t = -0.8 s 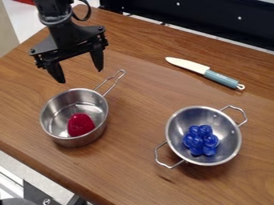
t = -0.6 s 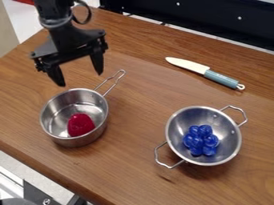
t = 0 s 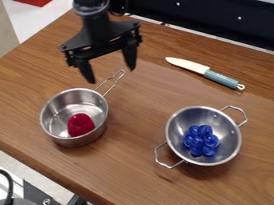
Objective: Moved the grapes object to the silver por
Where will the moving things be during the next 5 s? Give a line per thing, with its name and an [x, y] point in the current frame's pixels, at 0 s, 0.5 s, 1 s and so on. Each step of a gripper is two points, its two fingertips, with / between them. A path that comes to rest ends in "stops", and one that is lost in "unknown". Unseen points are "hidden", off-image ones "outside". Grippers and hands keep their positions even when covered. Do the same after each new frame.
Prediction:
blue toy grapes: [201, 140] [201, 140] [201, 140] [201, 140] [200, 141] [198, 141] [197, 141] [193, 129] [188, 109] [152, 92] [115, 76]
black robot gripper: [92, 83]/[132, 70] [157, 105]/[199, 96] [181, 125]/[224, 118] [187, 136]/[230, 132] [187, 140]/[226, 135] [186, 142]/[221, 138] [185, 145]/[216, 141] [180, 134]/[211, 129] [173, 115]/[205, 107] [140, 98]/[166, 90] [107, 81]/[127, 73]

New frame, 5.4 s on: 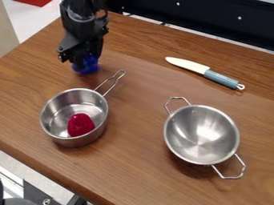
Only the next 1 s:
black robot gripper: [81, 68]/[96, 59] [81, 66]/[101, 53] [74, 61]/[101, 43]

